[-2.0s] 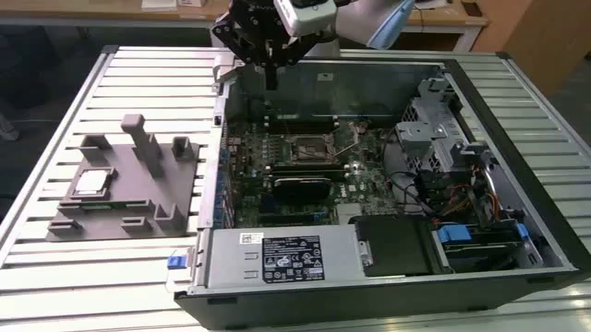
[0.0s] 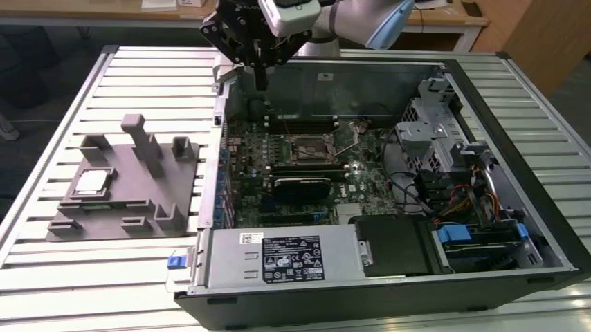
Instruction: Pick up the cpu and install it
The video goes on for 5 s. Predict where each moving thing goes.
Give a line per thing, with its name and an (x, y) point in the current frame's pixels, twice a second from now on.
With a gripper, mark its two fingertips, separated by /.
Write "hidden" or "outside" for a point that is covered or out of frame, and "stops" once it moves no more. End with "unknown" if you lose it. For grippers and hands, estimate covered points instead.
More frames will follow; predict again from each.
gripper: (263, 87)/(263, 87) (256, 87)/(256, 87) (250, 87)/(250, 87) (245, 87)/(244, 87) (239, 87)/(239, 87) (232, 87)/(232, 87) (225, 87)/(225, 87) (215, 88)/(215, 87) (207, 88)/(206, 88) (195, 88)/(195, 88) (185, 88)/(185, 88)

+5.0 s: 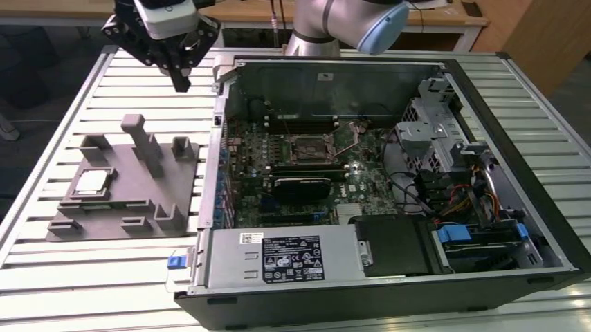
gripper: (185, 88)/(185, 88) (175, 89)/(175, 89) (166, 89)/(165, 89) (157, 90)/(157, 90) (148, 92)/(148, 92) (141, 95)/(140, 95) (135, 98)/(134, 98) (130, 101)/(129, 101) (125, 103)/(124, 103) (119, 106)/(118, 106) (111, 108)/(111, 108)

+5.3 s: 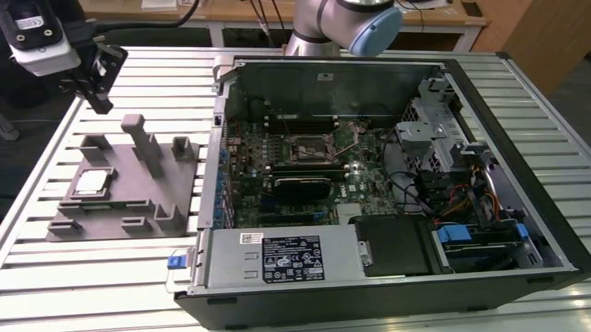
gripper: (107, 110)/(107, 110) (101, 113)/(101, 113) (97, 116)/(96, 116) (95, 120)/(95, 120) (94, 124)/(93, 124) (92, 127)/(92, 127) (91, 130)/(91, 130) stops

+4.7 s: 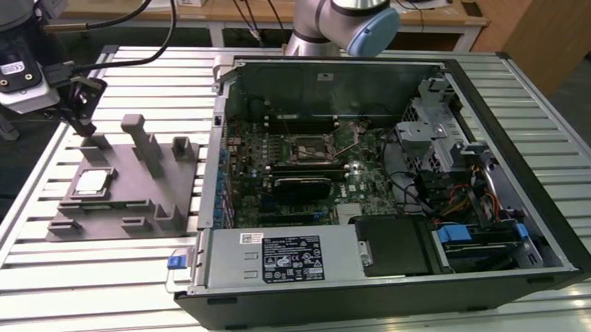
gripper: (91, 133)/(90, 133) (89, 135)/(89, 135) (87, 137)/(87, 137) (86, 139)/(85, 139) (85, 141)/(84, 141) (84, 144)/(84, 144) (83, 147)/(82, 147) (82, 149)/(82, 149) (81, 151)/(81, 151) stops

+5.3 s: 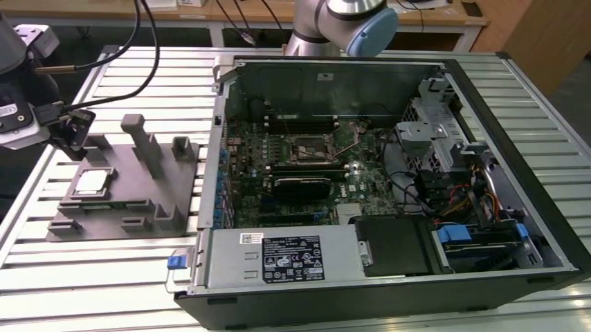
gripper: (82, 156)/(82, 156) (82, 159)/(82, 159) (82, 162)/(82, 162) (82, 165)/(82, 165) (83, 168)/(83, 168) (83, 171)/(83, 171) (85, 174)/(85, 174) (87, 176)/(87, 176) (89, 178)/(88, 178) stops

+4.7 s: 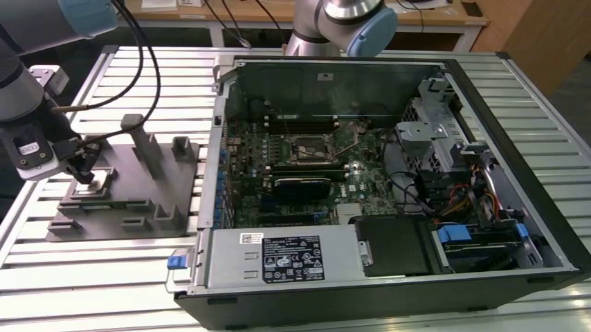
gripper: (90, 180)/(89, 180) (91, 180)/(89, 180) (97, 180)/(82, 180) (102, 179)/(77, 179) (103, 179)/(75, 179) (105, 180)/(77, 180) stops

